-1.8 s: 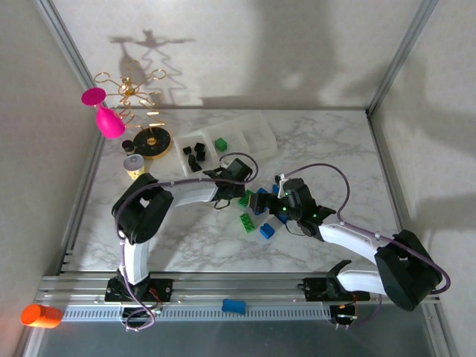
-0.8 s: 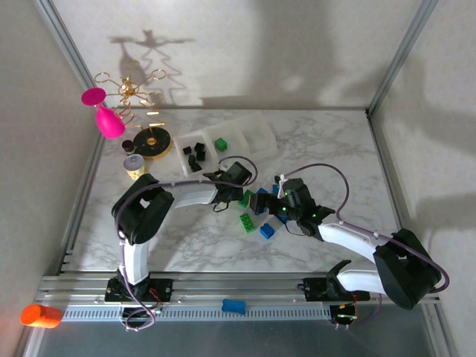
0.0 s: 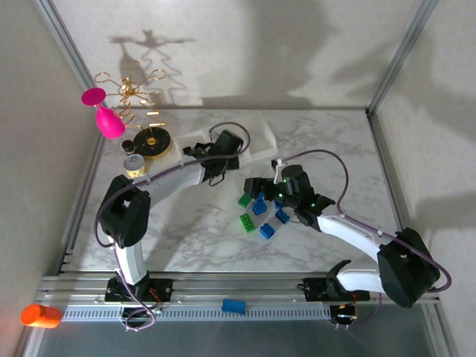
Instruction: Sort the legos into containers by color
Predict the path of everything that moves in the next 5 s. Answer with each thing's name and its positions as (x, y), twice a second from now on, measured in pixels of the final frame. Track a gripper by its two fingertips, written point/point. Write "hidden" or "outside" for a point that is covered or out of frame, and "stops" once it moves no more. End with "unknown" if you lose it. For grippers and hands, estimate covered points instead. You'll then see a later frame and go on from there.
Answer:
robot's left gripper: (221, 159)/(232, 157) (219, 138)/(230, 137) (219, 135)/(232, 134) (223, 154)/(237, 154) (236, 184)/(248, 187) (239, 192)/(251, 195) (241, 190)/(253, 193) (241, 193)/(253, 196) (244, 195)/(256, 198) (240, 191)/(249, 194) (238, 190)/(245, 191)
robot's right gripper: (246, 183)/(267, 183) (246, 177)/(266, 177) (247, 177)/(268, 177) (255, 185)/(276, 186) (261, 201)/(282, 203) stops

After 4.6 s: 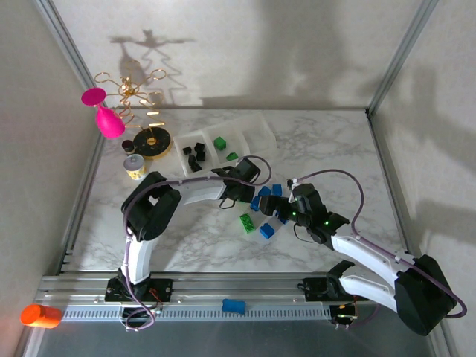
long green lego brick: (245, 197) hidden hidden hidden (231, 146) hidden (230, 144) stops
robot's left gripper: (240, 191)/(249, 194) (238, 190)/(245, 191) (227, 154)/(234, 153) (228, 136)/(235, 135) (223, 138)/(234, 135) (221, 162)/(235, 160) (237, 211)/(255, 210) (240, 225)/(257, 224) (244, 220)/(253, 220) (244, 219)/(252, 219) (239, 207)/(247, 206)
robot's right gripper: (262, 201)/(283, 204) (261, 198)/(282, 201) (254, 183)/(275, 186) (252, 178)/(273, 180) (254, 176)/(275, 179) (261, 188)/(282, 190) (267, 207)/(288, 209) (271, 204)/(292, 207) stops

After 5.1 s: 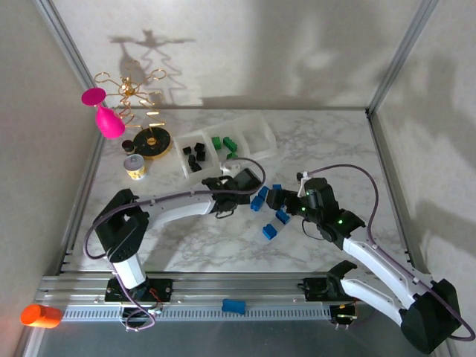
robot's left gripper: (232, 191)/(240, 190) (220, 143)/(227, 141) (221, 134)/(228, 132) (221, 134)/(232, 131) (236, 166)/(249, 167) (244, 194)/(259, 199) (249, 200)/(262, 205) (254, 199)/(261, 203) (249, 184)/(256, 187) (254, 133)/(262, 133) (254, 135)/(262, 135)
robot's right gripper: (269, 195)/(291, 198) (261, 182)/(282, 185) (257, 177)/(278, 180) (261, 174)/(282, 177) (272, 188)/(294, 192) (280, 199)/(302, 206) (281, 200)/(303, 207) (281, 201)/(303, 208) (281, 198)/(303, 205) (283, 183)/(304, 191) (283, 182)/(305, 190)

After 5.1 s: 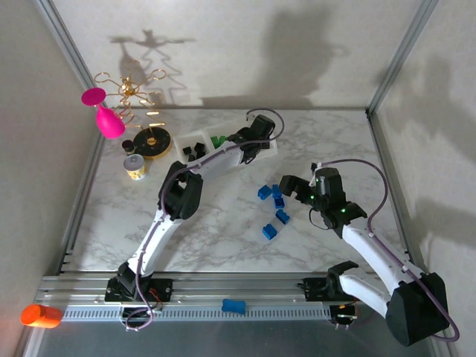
translucent three-compartment tray: (225, 146) (223, 148) (220, 150) stops
robot's left gripper: (254, 136)/(262, 135) (257, 143)/(265, 143) (248, 161)/(257, 162) (247, 158)/(259, 159) (249, 181)/(261, 184) (255, 190)/(268, 196) (260, 190)/(269, 195) (257, 188)/(265, 191) (245, 151)/(253, 152) (248, 137)/(256, 136) (245, 142)/(256, 142)
robot's right gripper: (283, 182)/(304, 189) (282, 182)/(302, 190) (282, 182)/(302, 189) (282, 182)/(303, 189) (288, 190)/(309, 198) (288, 195)/(308, 204) (288, 195)/(308, 204) (287, 194)/(307, 203) (283, 190)/(302, 197) (282, 184)/(301, 191) (282, 183)/(301, 191)

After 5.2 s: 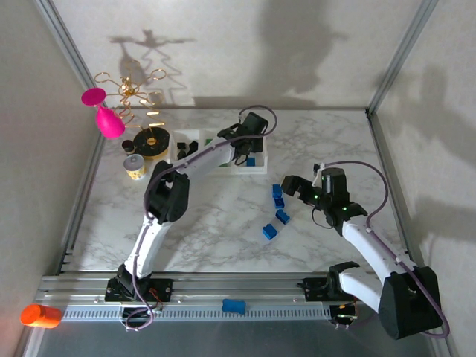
blue lego brick: (277, 190) hidden hidden hidden hidden hidden hidden hidden hidden (243, 152) (243, 152)
robot's left gripper: (246, 142)/(258, 142) (260, 168)/(274, 168) (269, 188)/(284, 189) (272, 189)/(285, 190) (272, 188)/(280, 189) (264, 162)/(273, 162) (244, 136)/(252, 136) (243, 139)/(253, 139) (245, 138)/(256, 138) (262, 167)/(275, 169) (267, 188)/(282, 192)
robot's right gripper: (284, 182)/(303, 191) (293, 187)/(312, 197) (297, 197)/(316, 208) (298, 197)/(316, 208) (297, 197)/(315, 207) (292, 191)/(309, 199) (279, 184)/(296, 191) (280, 184)/(297, 191) (283, 182)/(301, 189) (290, 188)/(309, 196) (294, 201)/(314, 212)

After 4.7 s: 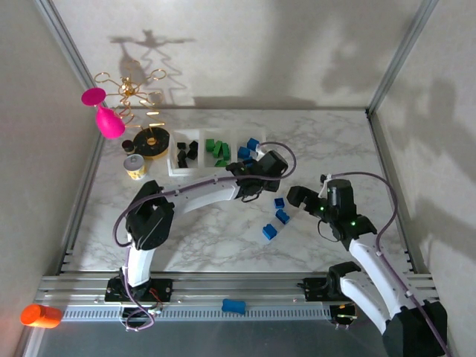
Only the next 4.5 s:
blue lego brick: (279, 203) hidden hidden hidden hidden hidden hidden (257, 152) stops
robot's left gripper: (261, 175)/(275, 177) (269, 194)/(283, 197) (273, 200)/(287, 204) (274, 199)/(284, 201) (259, 170)/(270, 171) (247, 138)/(257, 137) (245, 143)/(258, 142) (238, 146)/(252, 146) (232, 175)/(247, 174) (232, 177)/(247, 176)
robot's right gripper: (291, 193)/(311, 201) (294, 202)/(314, 213) (296, 201)/(315, 213) (296, 201)/(315, 213) (289, 194)/(308, 202) (284, 185)/(302, 192) (285, 185)/(304, 192) (284, 192)/(304, 200) (279, 208)/(300, 214) (275, 216)/(292, 217)

